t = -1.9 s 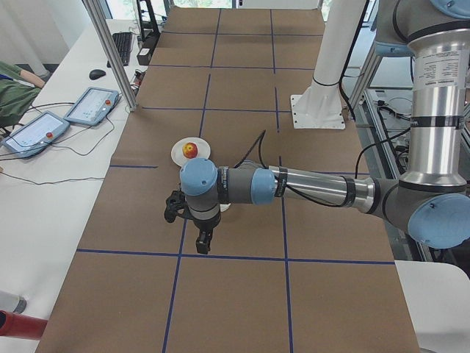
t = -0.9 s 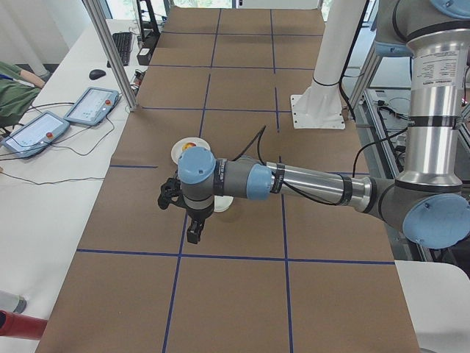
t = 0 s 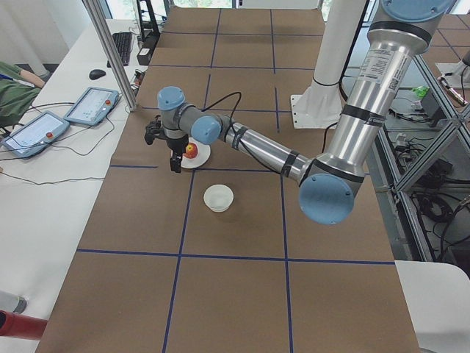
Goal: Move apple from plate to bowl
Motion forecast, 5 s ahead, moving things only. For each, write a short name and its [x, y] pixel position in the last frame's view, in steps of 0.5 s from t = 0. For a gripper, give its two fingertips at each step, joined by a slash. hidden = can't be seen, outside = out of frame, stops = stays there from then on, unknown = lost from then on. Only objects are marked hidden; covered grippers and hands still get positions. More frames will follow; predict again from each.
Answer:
red and yellow apple: [189, 150] [189, 150] [189, 150] [189, 150] [189, 149] [189, 149] [188, 150] [187, 151] [189, 155] [203, 176] [212, 187]
black robot gripper: [175, 172]/[178, 165] [179, 167]/[181, 160] [183, 161]/[185, 154] [187, 156]/[188, 148] [189, 156]/[190, 147] [191, 157]/[192, 147] [189, 159]/[190, 149] [188, 160]/[189, 150] [189, 165]/[190, 154] [204, 186]/[205, 175] [214, 198]/[215, 186]

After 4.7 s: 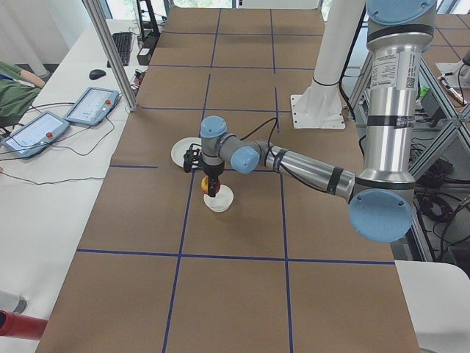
red and yellow apple: [210, 185] [214, 189] [219, 193] [220, 195] [221, 197] [225, 197] hidden hidden hidden hidden hidden
black robot gripper: [211, 196]/[212, 185] [217, 199]/[217, 188] [222, 202]/[222, 191] [222, 204]/[222, 193] [222, 205]/[222, 193] [219, 208]/[220, 196] [210, 229]/[212, 218] [201, 250]/[203, 241] [197, 263]/[199, 254] stops

